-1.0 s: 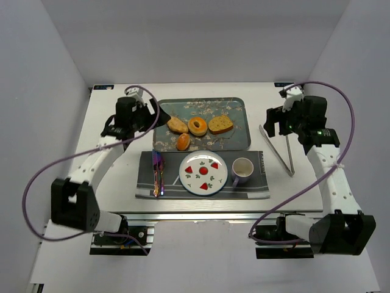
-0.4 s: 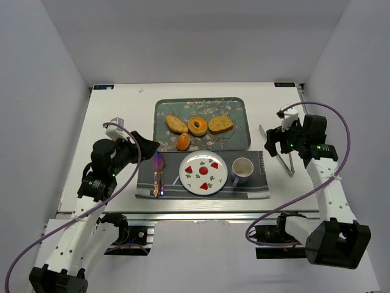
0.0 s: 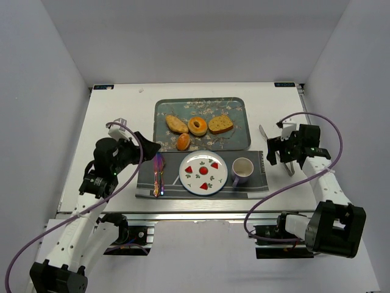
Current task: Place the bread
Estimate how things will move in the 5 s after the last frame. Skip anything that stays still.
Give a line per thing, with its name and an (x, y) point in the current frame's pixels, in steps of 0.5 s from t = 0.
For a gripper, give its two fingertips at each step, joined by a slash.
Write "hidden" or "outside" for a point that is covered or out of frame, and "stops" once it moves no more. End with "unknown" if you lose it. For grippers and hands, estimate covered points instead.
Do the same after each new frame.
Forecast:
metal tongs: (280, 150) (280, 150) (282, 145) (256, 125) (243, 122) (239, 128) (238, 130) (235, 125) (224, 160) (221, 163) (226, 137)
bread slice: (221, 125) (221, 125) (221, 125) (221, 125) (221, 125) (221, 125) (221, 123) (218, 115) (199, 157) (199, 168) (199, 168)
robot's right gripper: (268, 157)/(286, 152) (277, 162)/(295, 159) (281, 154)/(288, 153) (271, 129)/(274, 127) (249, 130)/(253, 125) (244, 135)/(248, 127) (244, 135)/(246, 131) (246, 132)/(248, 127) (237, 163)/(237, 159) (234, 168)/(233, 159) (228, 141)/(229, 136)

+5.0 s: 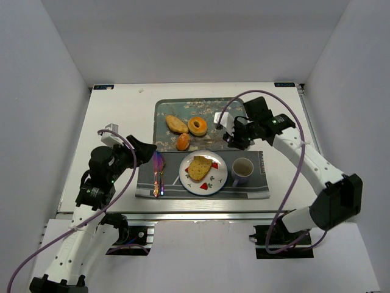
metal tongs: (227, 138) (219, 127) (219, 130) (220, 131) (221, 143) (224, 168) (224, 168) (227, 164) (248, 146) (278, 148) (277, 151)
orange bagel: (197, 126) (197, 126) (197, 126) (198, 126) (198, 138) (200, 166) (199, 167) stops
robot's right gripper: (228, 146)/(229, 140) (226, 133)/(228, 124) (226, 135)/(228, 127) (228, 136)/(230, 132) (231, 133)/(233, 129) (242, 172)/(242, 167) (239, 174)/(238, 164) (240, 171)/(240, 162) (262, 139)/(266, 136) (277, 158)/(285, 157) (280, 155)/(298, 153)

